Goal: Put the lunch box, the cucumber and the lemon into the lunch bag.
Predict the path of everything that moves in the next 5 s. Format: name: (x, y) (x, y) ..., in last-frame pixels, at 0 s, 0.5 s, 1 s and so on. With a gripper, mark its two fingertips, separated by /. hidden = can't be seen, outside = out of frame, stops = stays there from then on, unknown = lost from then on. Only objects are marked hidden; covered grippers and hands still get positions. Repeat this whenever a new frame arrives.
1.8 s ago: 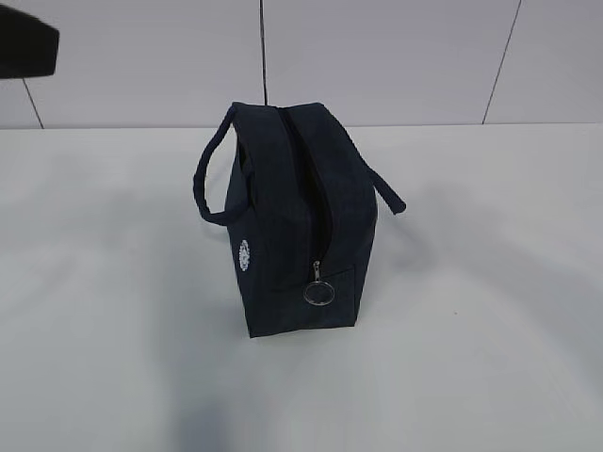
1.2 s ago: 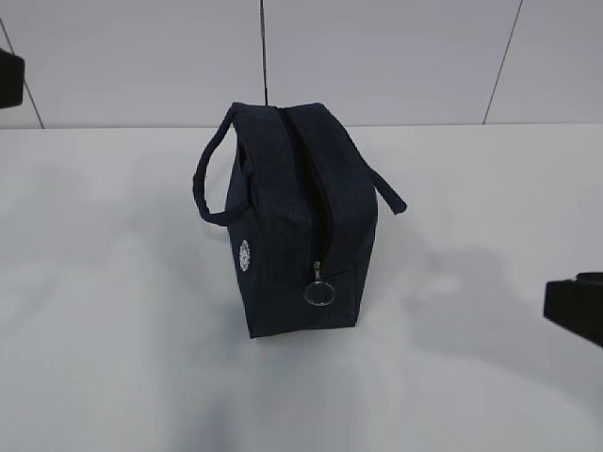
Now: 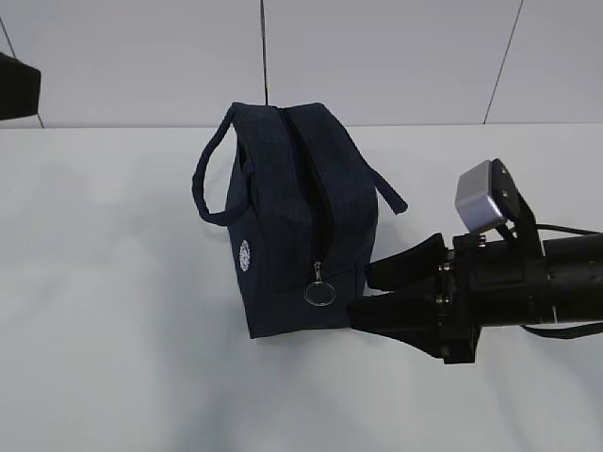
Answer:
robot's left gripper: (6, 75)/(29, 90) (43, 101)/(67, 115) stops
robot's right gripper: (344, 320)/(357, 284) (331, 347)/(342, 308) (323, 324)/(335, 288) (305, 339)/(317, 299) (296, 344)/(305, 308) (293, 330)/(301, 297) (295, 317)/(299, 303) (300, 312)/(300, 312) (295, 312)/(295, 312) (297, 293)/(297, 293) (297, 259)/(297, 259)

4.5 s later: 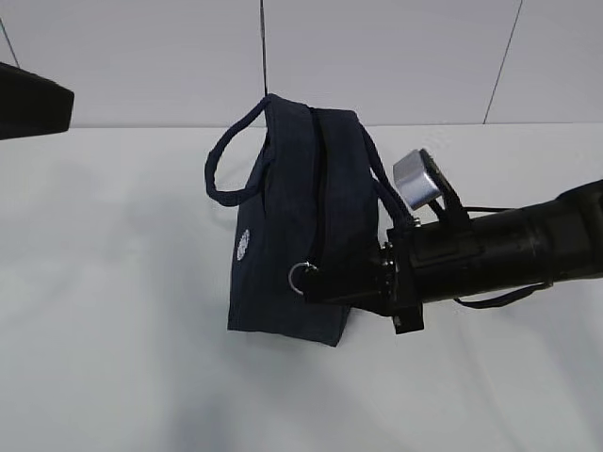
navy lunch bag: (303, 221) (298, 224) (295, 217) (293, 207) (293, 207) (293, 207) (293, 207) (293, 207) (292, 208) (290, 212) (289, 218)
robot's left gripper: (43, 96)/(66, 110) (44, 102)/(66, 116) (44, 117)/(66, 132) (54, 168)/(75, 184) (75, 190)/(99, 202) (169, 224)/(200, 244) (232, 217)/(266, 243) (251, 188)/(280, 209) (272, 208)/(301, 227) (279, 239)/(280, 240) (280, 255)/(281, 255)
robot's right gripper: (297, 292)/(297, 291) (296, 256)/(296, 256) (283, 185)/(283, 185) (281, 173)/(281, 174) (281, 174)/(281, 174) (281, 175)/(281, 175) (281, 175)/(281, 175) (280, 175)/(281, 175) (280, 175)/(281, 175) (281, 165)/(281, 165) (283, 152)/(283, 153)

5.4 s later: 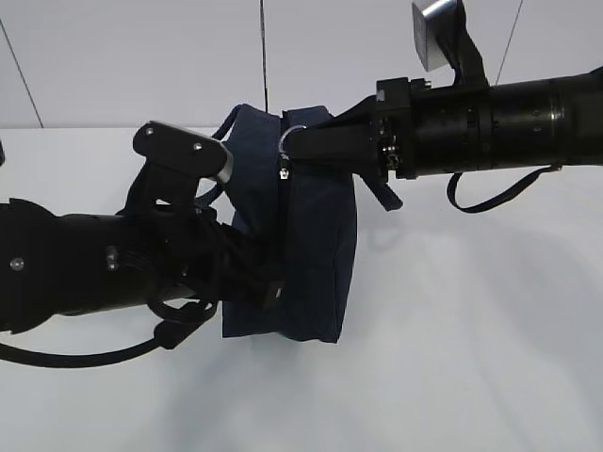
navy lunch bag: (288, 223) (280, 241) (269, 260) (265, 264) (274, 267) (278, 269) (268, 273) (260, 275) stops
robot's left gripper: (282, 266)/(283, 267) (279, 275)/(279, 275) (254, 321)/(255, 321) (253, 322)/(253, 322) (248, 326)/(257, 332) (229, 375)/(258, 401) (199, 355)/(226, 389) (112, 321)/(129, 367) (14, 315)/(21, 365) outside outside
robot's right gripper: (283, 147)/(283, 147) (280, 113)/(280, 113) (280, 96)/(280, 96) (292, 170)/(292, 170) (339, 181)/(339, 181) (355, 174)/(355, 173) (389, 158)/(389, 158) (398, 195)/(398, 195) (315, 222)/(315, 221) (323, 297)/(324, 297) (262, 400)/(274, 395)

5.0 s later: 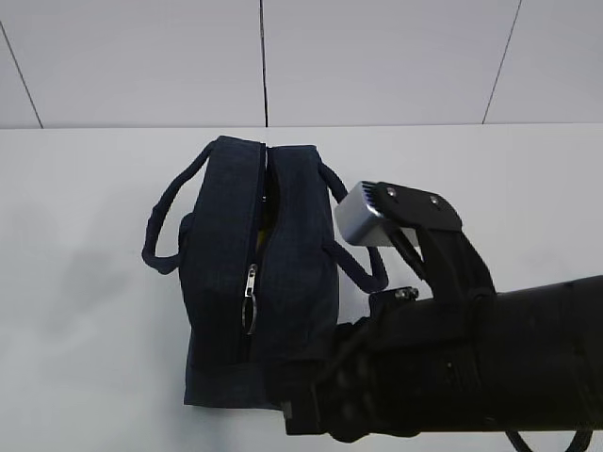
robot's right gripper: (258, 400)/(275, 393) (224, 366)/(266, 359) (225, 381)/(265, 376) (208, 346)/(250, 345) (231, 337)/(265, 337) (226, 317)/(260, 319) (238, 332)/(243, 333) (218, 338)/(219, 338) (212, 312)/(213, 312) (225, 303)/(226, 303) (235, 284)/(236, 284)

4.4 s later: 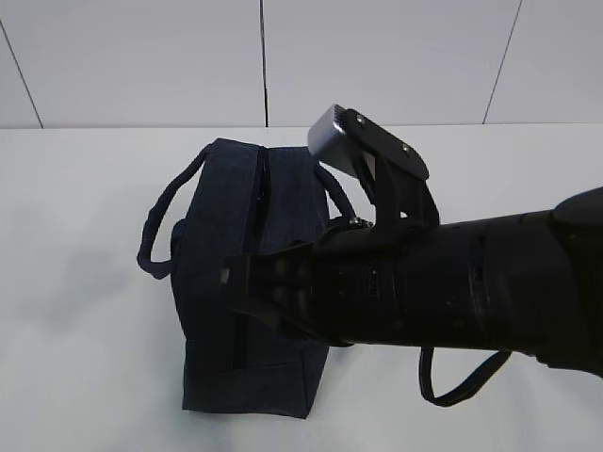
navy lunch bag: (254, 279) (259, 276) (264, 273) (269, 271) (269, 271) (268, 270) (267, 270) (266, 269) (267, 270) (270, 271) (264, 273)
robot's left gripper: outside outside outside outside (51, 244)/(73, 279) (141, 270)/(180, 306) (194, 303)/(233, 335) (231, 324)/(237, 329) (233, 329)/(233, 329) (232, 332)/(232, 332) (229, 342)/(229, 342)
robot's right gripper: (223, 304)/(224, 304) (232, 289)/(232, 289) (256, 269)/(257, 269) (266, 226)/(267, 226) (269, 220)/(270, 220) (267, 220)/(268, 220) (267, 220)/(267, 220) (265, 221)/(266, 221) (265, 198)/(265, 198) (293, 169)/(294, 169) (257, 142)/(258, 142)

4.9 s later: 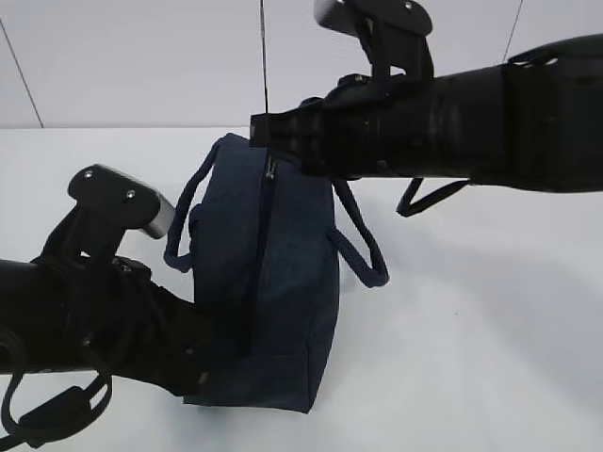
navy lunch bag: (265, 273) (263, 274) (261, 276) (257, 277) (255, 277) (255, 277) (255, 277) (250, 277) (242, 277) (226, 277) (192, 274)
robot's left gripper: (229, 340)/(229, 341) (227, 347)/(227, 347) (226, 350)/(226, 350) (225, 352)/(226, 352) (202, 353)/(235, 378) (123, 217)/(158, 232) (172, 194)/(206, 205) (200, 215)/(233, 225) (223, 221)/(223, 221) (206, 214)/(206, 214) (181, 211)/(182, 211)
robot's right gripper: (264, 145)/(265, 145) (245, 132)/(245, 132) (246, 125)/(247, 125) (242, 125)/(243, 125) (241, 125)/(241, 125) (240, 126)/(241, 126) (240, 125)/(240, 125) (240, 125)/(240, 125) (240, 125)/(240, 125) (242, 121)/(243, 121) (239, 115)/(239, 115)

